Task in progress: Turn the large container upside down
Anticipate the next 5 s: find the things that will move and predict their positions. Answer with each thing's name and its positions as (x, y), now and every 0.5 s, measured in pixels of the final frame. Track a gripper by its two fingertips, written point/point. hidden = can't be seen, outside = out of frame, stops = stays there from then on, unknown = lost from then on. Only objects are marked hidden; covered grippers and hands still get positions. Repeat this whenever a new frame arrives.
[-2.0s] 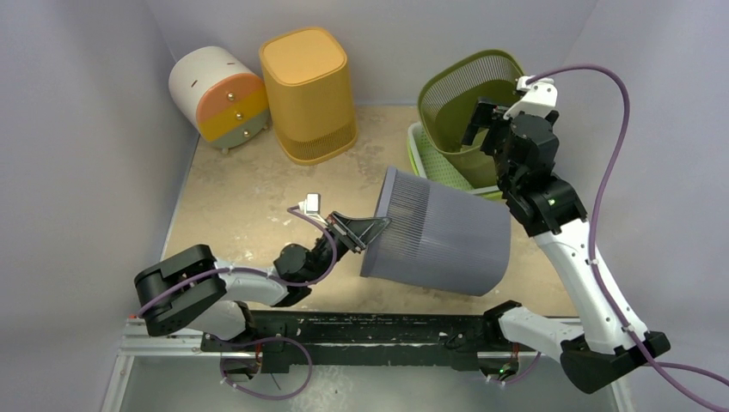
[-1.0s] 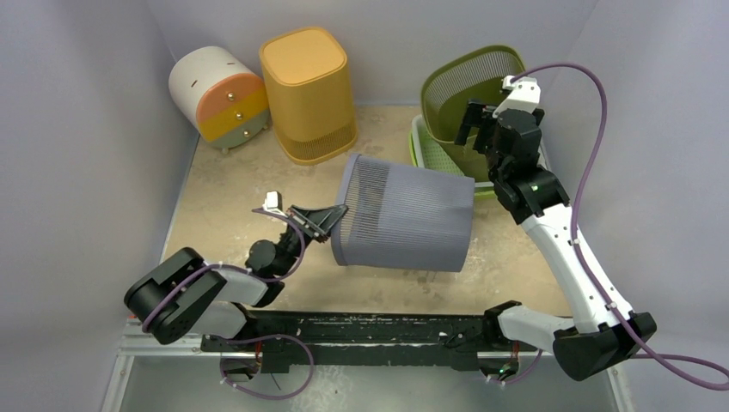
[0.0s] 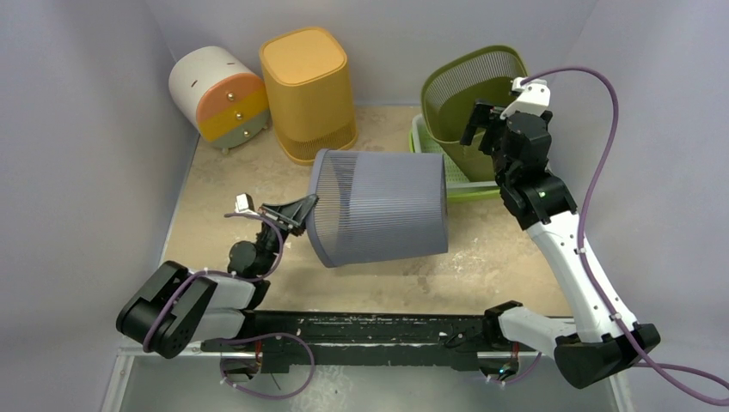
gray bin: (378, 207) (375, 189) (370, 187) (363, 194) (356, 201) (352, 199) (335, 187) (300, 176) (235, 166) (211, 158) (206, 158)
olive green bin: (480, 114) (477, 112) (481, 112) (488, 112) (494, 113) stops
robot's left gripper: (316, 196)/(316, 196) (310, 193)/(310, 192) (304, 208)/(304, 207) (307, 228)/(308, 225) (290, 193)/(297, 187) (251, 142)/(265, 133) (259, 138)/(277, 132) (254, 129)/(273, 125) (245, 127)/(266, 124) (253, 140)/(273, 137) (252, 144)/(273, 141)
robot's right gripper: (473, 119)/(514, 125) (475, 120)/(516, 127) (474, 121)/(516, 127) (472, 125)/(513, 130) (457, 147)/(496, 144) (430, 191)/(463, 180) (390, 234)/(418, 221) (336, 220)/(361, 204) (273, 208)/(294, 190) (248, 203)/(267, 185) (272, 208)/(293, 189)

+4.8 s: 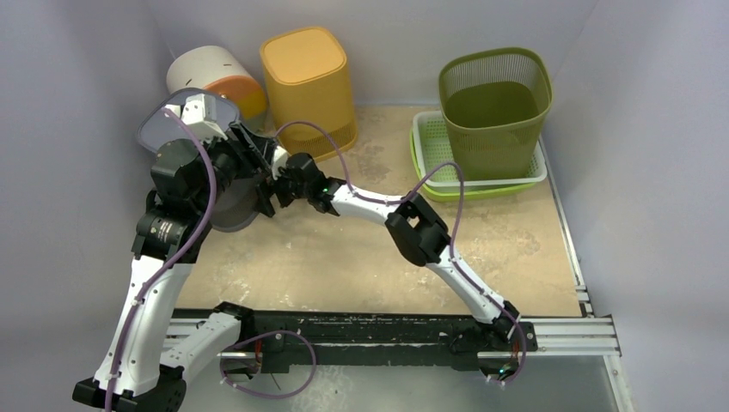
olive green bin: (494, 113) (494, 113) (494, 113) (493, 114) (509, 116) (569, 89) (444, 122) (348, 179) (312, 218) (313, 239) (299, 241)
robot's left gripper: (253, 142)/(274, 139) (251, 153)/(273, 149) (255, 173)/(277, 168) (258, 184)/(281, 179) (258, 189)/(280, 184) (255, 187)/(278, 182) (212, 155)/(238, 147) (158, 163)/(183, 151) (151, 168)/(177, 156) (162, 171)/(188, 159) (166, 170)/(191, 157)
robot's right gripper: (255, 208)/(273, 190) (311, 162)/(343, 146) (416, 120)/(455, 116) (432, 123)/(460, 118) (457, 114)/(457, 114) (501, 77)/(501, 77) (402, 109)/(403, 109) (332, 195)/(333, 195) (338, 219)/(338, 219) (359, 238)/(359, 238) (344, 238)/(344, 238)

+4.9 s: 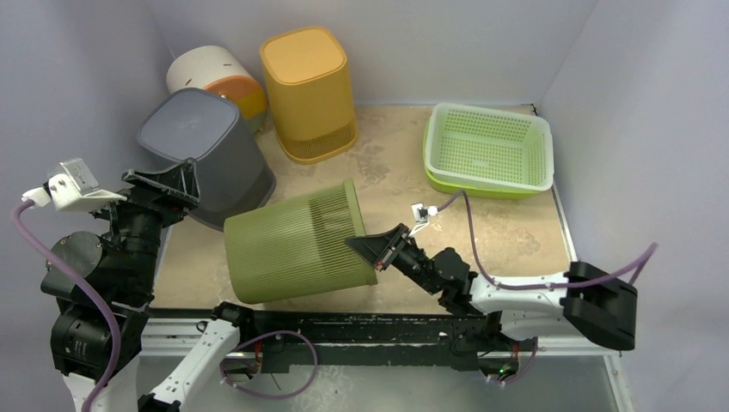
olive green bin: (300, 244) (292, 226) (343, 205) (305, 226) (311, 220) (340, 198) (366, 177) (367, 162) (367, 162) (359, 164) (329, 174)
robot's left gripper: (165, 170)/(191, 157) (164, 168)/(190, 155) (160, 166)/(187, 153) (157, 159)/(184, 145) (153, 164)/(180, 150) (154, 170)/(181, 156) (165, 173)/(192, 159) (172, 175)/(200, 161) (189, 174)/(216, 162) (203, 176)/(230, 166) (205, 180)/(234, 171)
robot's right gripper: (346, 239)/(347, 239) (345, 223)/(345, 223) (395, 212)/(395, 212) (348, 211)/(348, 211) (369, 206)/(369, 206) (405, 206)/(404, 212) (403, 228)/(406, 240) (403, 223)/(408, 237) (435, 148)/(455, 151) (428, 133)/(460, 140) (401, 145)/(431, 143)

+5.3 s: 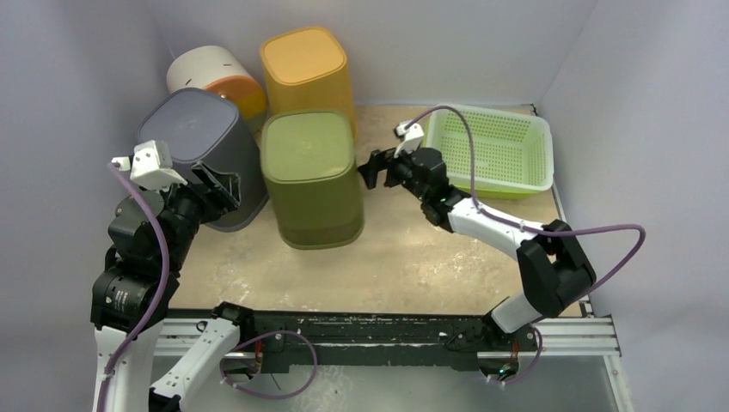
gray bin: (206, 158) (197, 160) (187, 162) stops
olive green bin: (312, 179) (294, 185) (275, 193) stops
white perforated basket: (490, 149) (490, 149) (490, 149) (490, 149) (490, 149) (493, 148) (485, 135) (467, 114) (450, 99) (422, 156) (418, 183)
robot's left gripper: (208, 182)/(237, 173) (211, 181)/(240, 173) (213, 183)/(242, 176) (214, 189)/(242, 182) (216, 191)/(244, 184) (219, 193)/(247, 186) (218, 194)/(246, 187) (216, 200)/(243, 193) stops
robot's right gripper: (360, 167)/(388, 158) (322, 201)/(349, 187) (396, 159)/(429, 159) (425, 148)/(447, 149) (426, 148)/(445, 149) (427, 154)/(433, 154) (440, 138)/(445, 138) (445, 115)/(449, 115) (466, 104)/(470, 103) (437, 168)/(439, 168) (457, 190)/(458, 191)

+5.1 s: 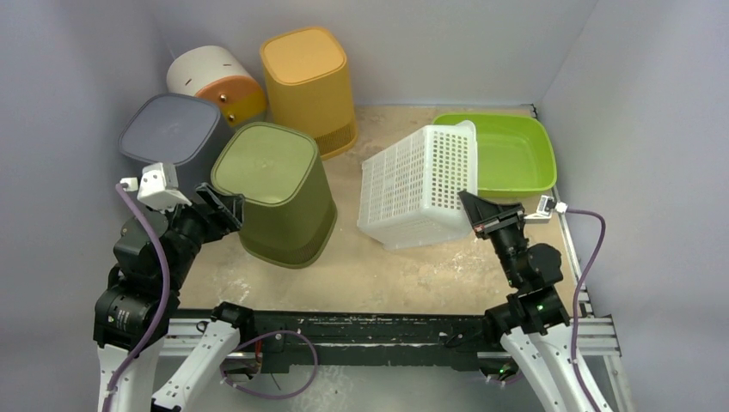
white perforated basket: (419, 187) (406, 189) (400, 194) (402, 203) (404, 210) (406, 216) (405, 225) (401, 238) stops
robot's left gripper: (214, 202)/(241, 195) (220, 206)/(247, 198) (223, 207)/(250, 199) (223, 206)/(251, 199) (224, 206)/(251, 199) (221, 209)/(248, 202) (221, 210)/(248, 203) (221, 210)/(249, 203) (224, 209)/(251, 202) (226, 212)/(253, 205) (228, 215)/(255, 208)
robot's right gripper: (460, 192)/(460, 193) (452, 198)/(453, 200) (452, 204)/(459, 216) (461, 201)/(475, 220) (469, 161)/(492, 180) (448, 145)/(475, 158) (444, 167)/(472, 178) (442, 184)/(467, 194) (437, 177)/(464, 183) (427, 150)/(446, 150) (436, 163)/(439, 163)

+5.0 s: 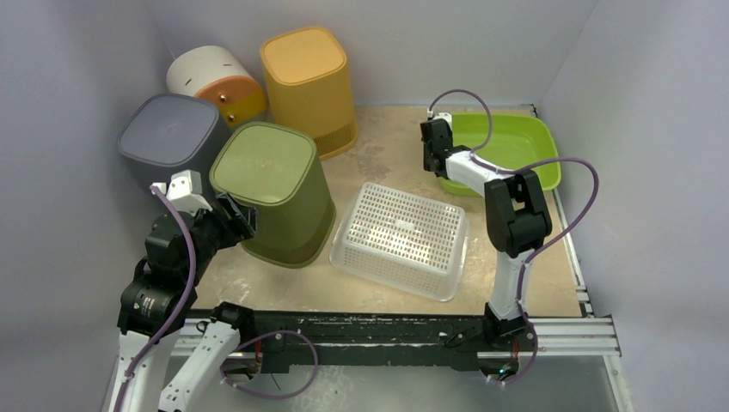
lime green tray: (497, 155) (484, 134) (436, 112) (409, 99) (417, 102) (424, 121) (425, 135) (426, 138) stops
robot's right gripper: (434, 163)/(440, 163) (437, 138)/(439, 138) (414, 97)/(415, 97) (407, 100)/(408, 100) (419, 107)/(419, 108) (456, 130)/(455, 133) (452, 160)/(452, 166) (455, 170)/(456, 178) (463, 159)/(470, 171) (469, 167)/(485, 182) (426, 153)/(459, 158)

